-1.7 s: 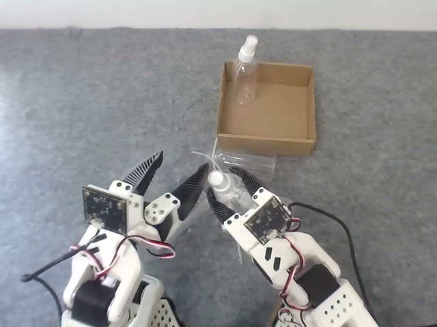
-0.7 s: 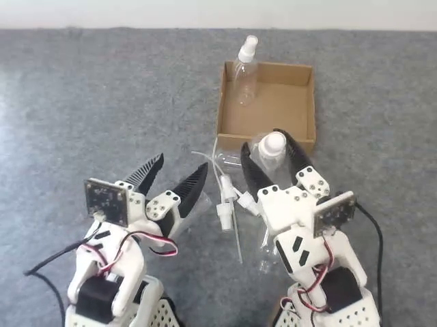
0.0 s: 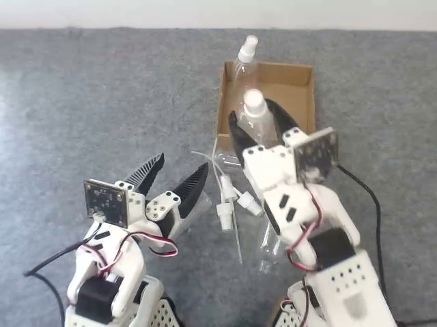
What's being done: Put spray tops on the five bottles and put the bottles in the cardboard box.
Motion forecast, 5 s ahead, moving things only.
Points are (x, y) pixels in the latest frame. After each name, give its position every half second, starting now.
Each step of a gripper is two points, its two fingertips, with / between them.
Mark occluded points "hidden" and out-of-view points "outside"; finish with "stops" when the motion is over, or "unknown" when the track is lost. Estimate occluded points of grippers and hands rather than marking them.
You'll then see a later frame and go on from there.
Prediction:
clear bottle with white spray top: (257, 121) (234, 131) (212, 140) (216, 135) (226, 127) (237, 119) (241, 104) (240, 95) (236, 97) stops
left gripper: (164, 153)/(208, 162) (165, 153)/(209, 163) (166, 153)/(209, 163) (145, 151)/(188, 155) (119, 149)/(162, 144) (93, 148)/(136, 133) (87, 147)/(130, 131) stops
right gripper: (232, 111)/(265, 99) (208, 122)/(238, 106) (184, 132)/(211, 113) (189, 126)/(216, 109) (201, 116)/(229, 103) (213, 106)/(242, 97) (220, 91)/(249, 86) (219, 85)/(248, 81) (217, 89)/(245, 84) (218, 89)/(246, 85) (220, 90)/(248, 86)

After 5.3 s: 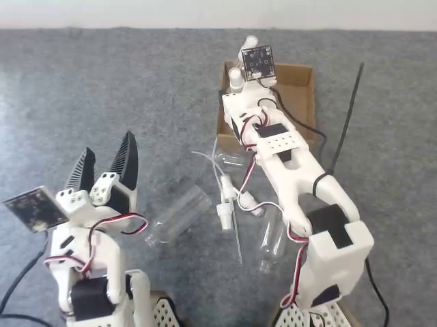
left gripper: (87, 147)/(130, 131) (87, 147)/(130, 131) (87, 147)/(130, 131) (87, 147)/(130, 131) (87, 147)/(130, 131) (87, 147)/(130, 131) (87, 147)/(130, 131) (87, 147)/(130, 131) (87, 147)/(129, 131) (86, 147)/(128, 131) (76, 150)/(117, 131)
right gripper: (221, 91)/(249, 87) (219, 88)/(248, 85) (221, 90)/(251, 87) (226, 97)/(257, 91) (226, 99)/(258, 93) (226, 103)/(259, 96) (226, 107)/(261, 99) (226, 111)/(263, 102) (228, 118)/(265, 108) (229, 124)/(268, 113) (218, 157)/(255, 143)

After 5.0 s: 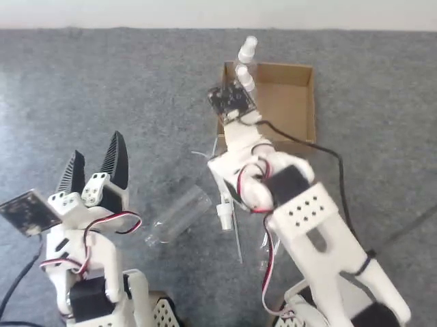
left gripper: (76, 150)/(117, 131) (63, 151)/(102, 127) (56, 153)/(94, 128) (53, 154)/(90, 128) (53, 154)/(90, 128) (47, 156)/(84, 129) (41, 156)/(78, 128) (40, 156)/(76, 127) stops
right gripper: (218, 157)/(255, 143) (210, 168)/(242, 149) (191, 180)/(221, 159) (185, 192)/(212, 170) (194, 202)/(216, 180) (202, 203)/(224, 180) (190, 219)/(211, 192) (178, 225)/(196, 197) (179, 232)/(194, 203) (182, 239)/(194, 209) (184, 237)/(197, 206)

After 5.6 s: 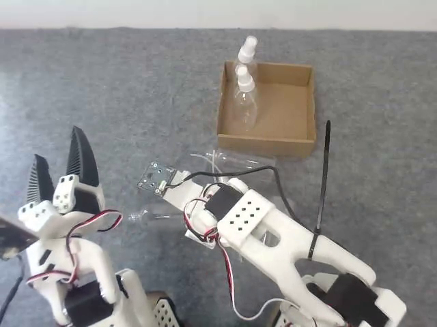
clear bottle without top: (168, 217) (168, 217) (168, 217) hidden hidden hidden hidden (225, 183) (350, 176) (350, 180) (350, 185)
left gripper: (35, 154)/(74, 125) (0, 205)/(21, 170) (0, 221)/(13, 185) stops
right gripper: (187, 234)/(200, 203) (182, 242)/(194, 207) (165, 244)/(175, 207) (142, 240)/(150, 204) (150, 236)/(155, 200) (158, 231)/(161, 196) (186, 216)/(197, 186) (224, 201)/(244, 174) (297, 195)/(323, 170) (322, 194)/(350, 170) (323, 196)/(349, 172)

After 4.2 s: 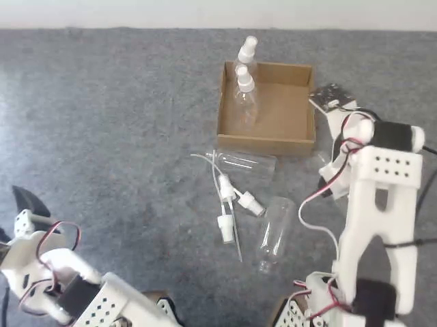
clear bottle without top: (350, 176) (350, 183) (350, 187) (337, 189) (326, 185) (322, 186) (322, 187) (322, 187) (322, 187) (320, 189) (321, 190)
right gripper: (324, 195)/(352, 170) (321, 194)/(348, 170) (324, 197)/(350, 173) (312, 199)/(337, 174) (301, 192)/(325, 169) (298, 194)/(322, 170) (298, 195)/(322, 171) (299, 195)/(322, 171) (300, 193)/(320, 171) (296, 202)/(319, 176) (296, 194)/(318, 171)

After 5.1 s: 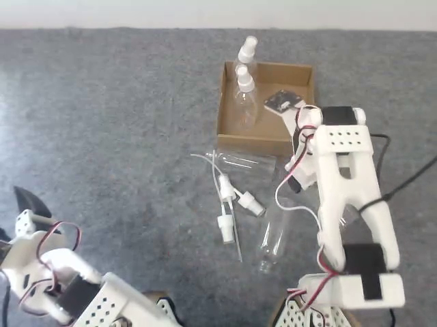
clear bottle without top: (322, 191) (318, 187) (303, 181) (306, 178) (316, 177) (333, 180) (340, 179) (347, 179) (358, 179) (376, 182) (384, 183)
left gripper: (0, 221)/(14, 186) (0, 220)/(15, 185) (0, 215)/(19, 181) (12, 204)/(40, 174) (48, 185)/(85, 165) (104, 167)/(144, 163) (135, 168)/(170, 175) (166, 170)/(197, 186) (194, 171)/(218, 195) (213, 173)/(225, 200) (234, 181)/(237, 209)
right gripper: (296, 192)/(318, 170) (294, 187)/(323, 168) (279, 174)/(315, 162) (285, 161)/(321, 158) (302, 152)/(337, 158) (324, 151)/(356, 160) (331, 151)/(363, 161) (338, 151)/(370, 161) (350, 152)/(381, 163) (369, 155)/(400, 169) (379, 156)/(408, 172)

